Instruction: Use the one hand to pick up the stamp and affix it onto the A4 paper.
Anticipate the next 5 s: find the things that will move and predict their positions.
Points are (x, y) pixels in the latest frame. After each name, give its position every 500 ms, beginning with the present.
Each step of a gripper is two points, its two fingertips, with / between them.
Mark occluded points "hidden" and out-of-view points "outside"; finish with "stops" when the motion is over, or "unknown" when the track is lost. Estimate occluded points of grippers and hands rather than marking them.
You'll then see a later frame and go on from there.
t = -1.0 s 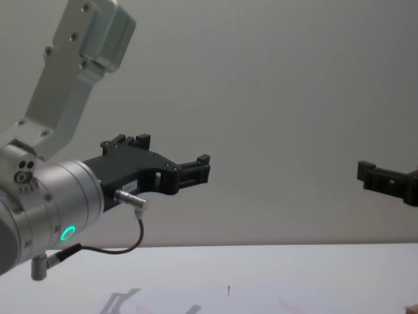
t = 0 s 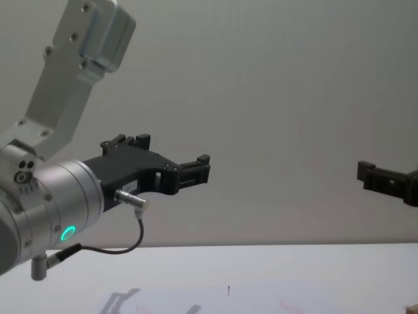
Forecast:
wooden block stamp: (414, 311) (414, 311) (414, 311) (414, 311) (414, 311) (414, 311) (414, 311) (398, 291) (378, 266) (359, 241) (296, 251)
right gripper: (363, 169)/(417, 153) (363, 169)/(417, 153) (396, 192)/(417, 177) outside outside outside outside outside outside (351, 234)/(367, 226) (288, 244)/(304, 236)

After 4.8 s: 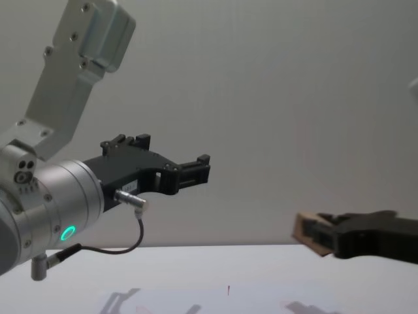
wooden block stamp: (314, 234) (269, 275) (270, 307) (269, 311) (267, 309) (279, 225) (345, 194) (415, 243) hidden (417, 302) (411, 307)
right gripper: (307, 227)/(323, 220) (261, 270)/(275, 261) (262, 306)/(274, 296) (263, 312)/(276, 305) (260, 309)/(273, 300) (272, 219)/(288, 212) (340, 187)/(357, 181) (417, 238)/(417, 232) outside outside (408, 307)/(417, 300)

